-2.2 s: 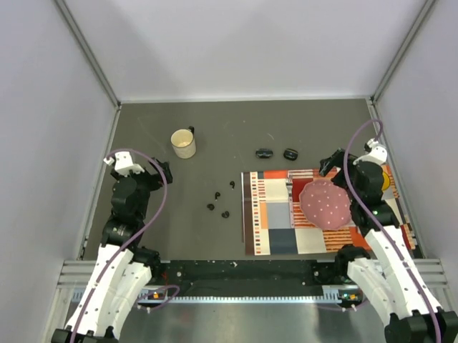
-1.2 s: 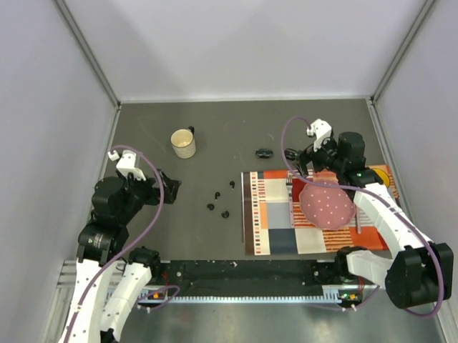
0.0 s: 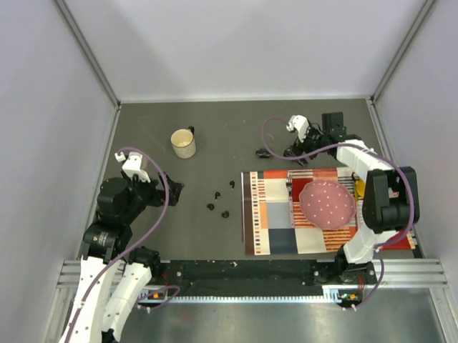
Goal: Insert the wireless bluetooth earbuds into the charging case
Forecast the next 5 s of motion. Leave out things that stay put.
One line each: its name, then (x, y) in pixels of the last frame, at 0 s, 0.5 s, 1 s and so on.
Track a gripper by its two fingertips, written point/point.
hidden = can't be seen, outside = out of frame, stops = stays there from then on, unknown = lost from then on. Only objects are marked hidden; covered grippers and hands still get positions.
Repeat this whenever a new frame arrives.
black charging case with gold rim: (291, 154) (291, 154) (291, 154) (291, 154) (290, 154) (273, 151) (249, 162) (239, 173) (235, 176) stops
robot's left gripper: (158, 181)/(182, 183) (159, 184)/(182, 184) (160, 183)/(183, 183) (159, 184)/(182, 183) (159, 184)/(181, 181) (171, 180)/(191, 177) (195, 174)/(209, 172) (218, 173)/(231, 178) (228, 177)/(237, 180) (230, 178)/(238, 181) (232, 178)/(236, 180)
robot's right gripper: (292, 159)/(301, 143) (291, 158)/(297, 146) (292, 158)/(297, 147) (290, 161)/(294, 152) (291, 160)/(294, 153) (280, 153)/(285, 145) (253, 172)/(256, 160) (240, 183)/(242, 170) (236, 187)/(239, 175) (235, 185)/(238, 173) (235, 183)/(238, 171)

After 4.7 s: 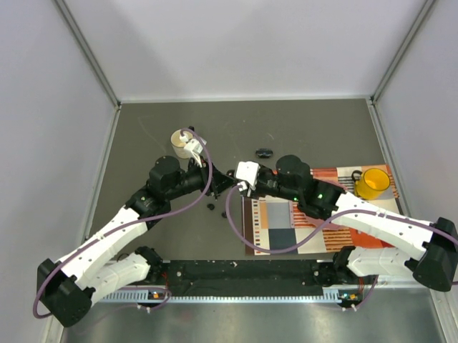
black charging case with gold rim: (233, 175) (231, 174) (217, 173) (211, 172) (212, 176) (210, 174) (211, 174) (213, 175) (215, 177) (215, 177) (212, 176)
robot's left gripper: (231, 179)/(236, 181) (231, 177)/(235, 179) (214, 178)/(217, 182) (209, 173)/(213, 179) (211, 175)/(215, 180) (210, 173)/(214, 179) (210, 173)/(214, 178) (215, 172)/(220, 179) (217, 174)/(223, 182) (218, 175)/(222, 180) (214, 176)/(217, 181)
robot's right gripper: (235, 184)/(238, 172) (232, 189)/(240, 162) (237, 166)/(254, 148) (218, 175)/(228, 170) (208, 171)/(217, 180) (208, 172)/(212, 180) (209, 173)/(212, 179) (211, 175)/(216, 179) (213, 177)/(219, 181) (213, 177)/(219, 181) (216, 173)/(229, 172)

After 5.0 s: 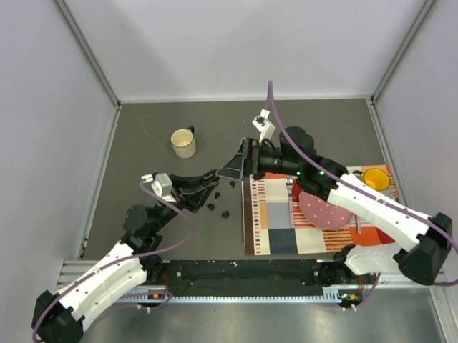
black charging case with gold rim: (211, 176) (216, 182) (220, 186) (220, 187) (215, 189) (209, 191) (205, 193) (203, 195) (200, 196) stops
robot's left gripper: (214, 176)/(217, 181) (220, 183)/(223, 188) (224, 186)/(225, 192) (224, 188)/(226, 194) (224, 192)/(226, 199) (219, 193)/(221, 199) (209, 195)/(211, 200) (208, 197)/(211, 203) (205, 198)/(207, 204) stops
robot's right gripper: (217, 173)/(230, 171) (225, 185)/(236, 171) (224, 189)/(235, 173) (224, 190)/(236, 174) (221, 182)/(233, 169) (222, 169)/(233, 158) (241, 162)/(255, 159) (235, 180)/(249, 179) (230, 179)/(242, 178) (228, 181)/(236, 180) (229, 182)/(236, 181)

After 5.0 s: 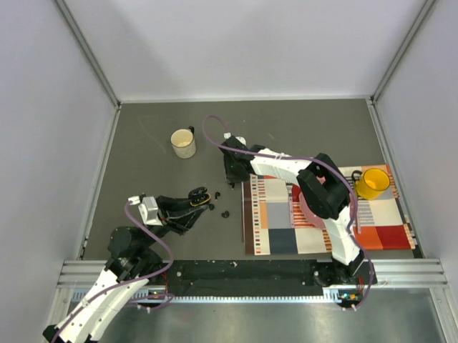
black charging case with gold rim: (200, 196) (200, 196) (199, 195) (199, 195) (199, 195) (199, 193) (199, 188) stops
black stemmed earbud: (232, 184) (233, 185) (234, 185) (234, 186) (235, 186) (234, 180) (231, 161) (221, 169) (210, 184) (205, 188) (204, 187)
robot's left gripper: (204, 198)/(207, 204) (204, 198)/(207, 204) (203, 198)/(207, 203) (203, 198)/(207, 203) (204, 198)/(207, 203) (202, 195)/(205, 200) (202, 190)/(206, 194) (207, 190)/(210, 194) stops
robot's right gripper: (229, 182)/(236, 181) (231, 182)/(236, 181) (230, 182)/(236, 181) (232, 182)/(237, 182) (233, 182)/(236, 182) (239, 177)/(242, 176) (234, 150)/(237, 149) (222, 166)/(224, 163) (210, 181)/(212, 178) (204, 188)/(205, 184) (204, 184)/(206, 181)

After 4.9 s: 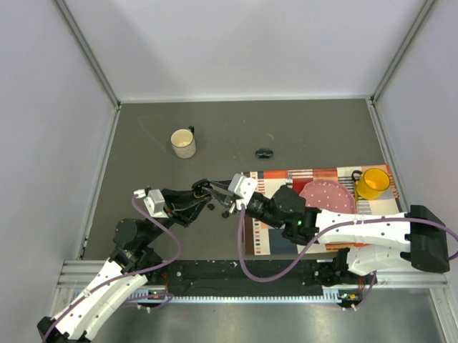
robot's right gripper: (204, 184)/(206, 181) (204, 186)/(205, 183) (206, 184)/(207, 181) (206, 187)/(207, 183) (204, 185)/(205, 182) (203, 183)/(205, 180) (202, 184)/(204, 181) (195, 190)/(213, 166) (220, 154)/(235, 146) (207, 190)/(214, 190) (204, 188)/(208, 190)

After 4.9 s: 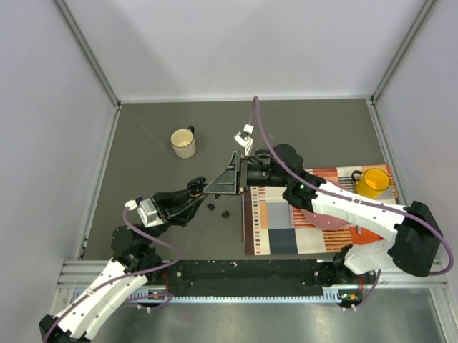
black charging case with gold rim: (198, 186) (199, 186) (200, 186) (201, 185) (198, 185) (190, 184) (188, 185) stops
black stemmed earbud: (201, 187) (202, 187) (203, 187) (204, 186) (201, 186) (193, 185) (191, 186) stops
robot's left gripper: (202, 187)/(206, 193) (204, 187)/(207, 193) (205, 187)/(209, 193) (207, 187)/(211, 192) (204, 187)/(208, 192) (191, 185)/(196, 190) (192, 186)/(196, 191) (189, 187)/(194, 191) stops
robot's right gripper: (205, 189)/(208, 190) (202, 189)/(206, 191) (203, 189)/(205, 190) (204, 189)/(207, 190) (204, 189)/(214, 188) (228, 171)/(240, 171) (226, 177)/(245, 180) (222, 177)/(241, 182) (213, 187)/(225, 191) (215, 192)/(223, 195) (215, 192)/(222, 194)

